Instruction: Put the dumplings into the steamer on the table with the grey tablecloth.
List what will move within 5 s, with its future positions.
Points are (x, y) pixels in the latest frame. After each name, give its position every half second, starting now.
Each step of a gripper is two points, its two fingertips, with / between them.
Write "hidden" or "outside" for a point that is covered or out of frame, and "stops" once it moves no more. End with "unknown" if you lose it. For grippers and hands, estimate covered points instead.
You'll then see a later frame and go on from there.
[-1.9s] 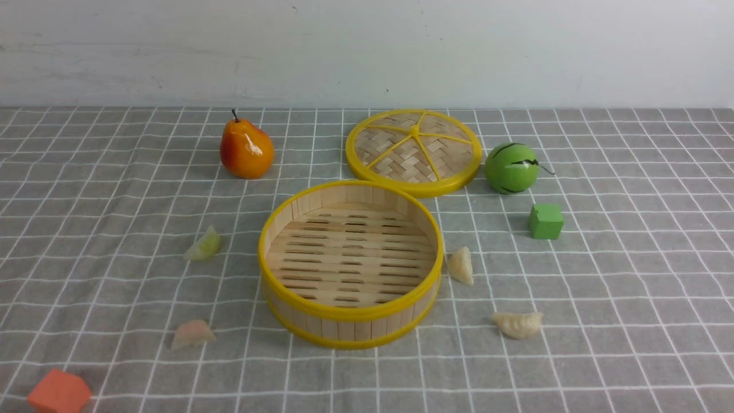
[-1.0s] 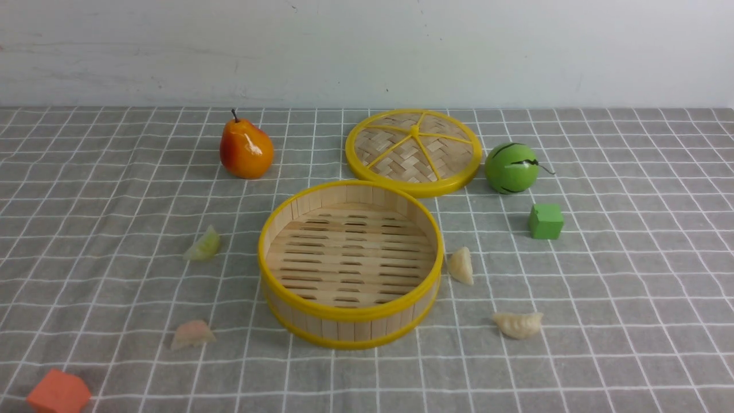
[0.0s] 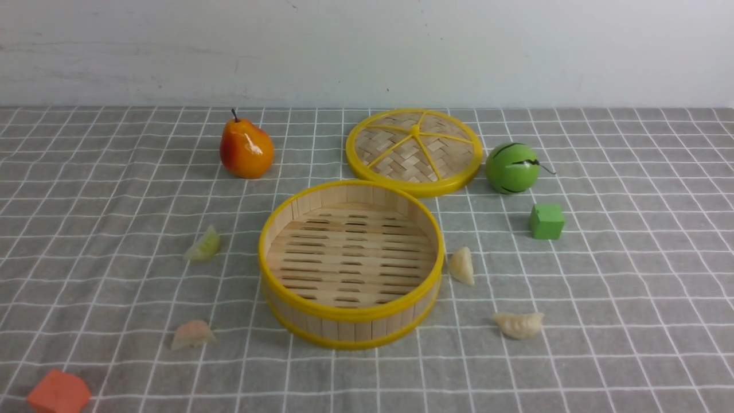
green dumpling: (204, 245) (204, 245) (204, 245) (202, 245) (220, 202) (314, 217) (333, 234) (333, 236) (333, 236) (333, 236) hidden
pink dumpling: (193, 334) (193, 334) (193, 334) (193, 334) (193, 334) (193, 334) (193, 334) (193, 334) (198, 333) (276, 251) (319, 276)
robot's left gripper: outside (6, 159)/(6, 159) (160, 213)/(165, 212) (203, 225)/(229, 228) (230, 178)/(230, 178) (336, 178)/(336, 178) (325, 217)/(359, 212) (199, 288)/(230, 298) (210, 318)/(221, 322) (260, 225)/(273, 225) (337, 280)/(350, 282)
robot's right gripper: outside outside (687, 362)/(689, 362) (664, 366)/(666, 365) (660, 355)/(662, 354) (656, 353)/(659, 351) (652, 368)/(657, 366) (643, 369)/(652, 366) (641, 369)/(652, 366) (638, 362)/(651, 358) (635, 358)/(654, 352)

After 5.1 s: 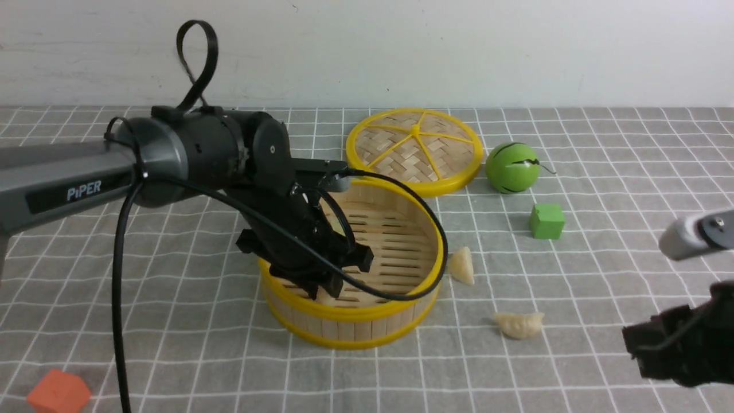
white dumpling: (461, 265) (461, 265) (462, 249) (464, 208) (382, 212) (366, 243) stops
cream pleated dumpling: (518, 325) (518, 325) (518, 325) (518, 325) (518, 325) (518, 325) (518, 320) (517, 294) (417, 241) (373, 282) (373, 282)
robot's left gripper: (338, 277)/(355, 279) (294, 190)/(319, 192) (148, 267)/(148, 267) outside outside stops
robot's right gripper: (626, 343)/(652, 336) (502, 254)/(541, 250) (455, 263)/(483, 262) (462, 219)/(474, 215) (365, 241)/(378, 237) (412, 221)/(452, 209) (502, 315)/(531, 292) (507, 332)/(521, 323) (359, 243)/(373, 234) (358, 238)/(400, 218) (678, 70)/(678, 70)

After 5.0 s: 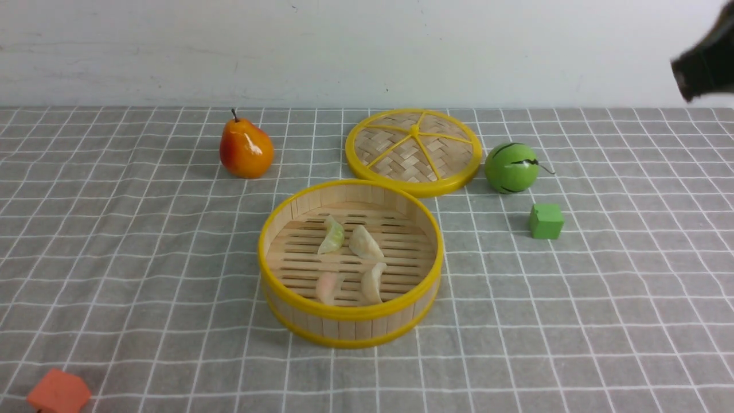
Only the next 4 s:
robot's right gripper: (678, 70)/(678, 70) (678, 378)/(678, 378) outside outside stops

